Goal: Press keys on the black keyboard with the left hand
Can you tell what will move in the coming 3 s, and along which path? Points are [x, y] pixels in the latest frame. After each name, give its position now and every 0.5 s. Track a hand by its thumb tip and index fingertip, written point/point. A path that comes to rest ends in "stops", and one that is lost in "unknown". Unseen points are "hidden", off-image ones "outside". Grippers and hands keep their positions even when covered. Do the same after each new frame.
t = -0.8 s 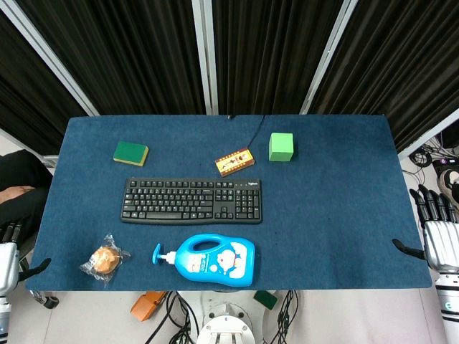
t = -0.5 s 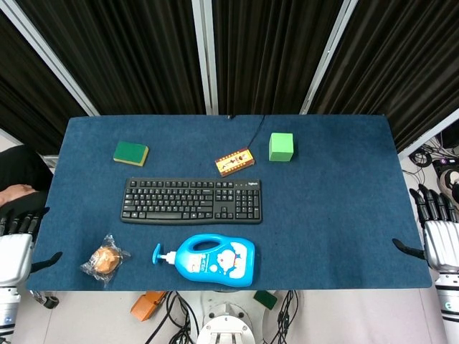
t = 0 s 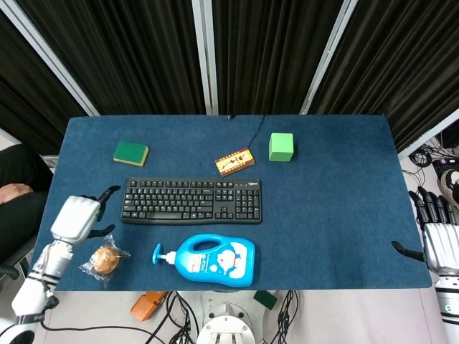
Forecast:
left robot hand: [113, 226]/[119, 187] [149, 213]/[168, 186] [164, 216]/[181, 194] [163, 214]/[180, 190] [145, 204]/[156, 177] [98, 208]/[94, 173] [67, 234]/[56, 190]

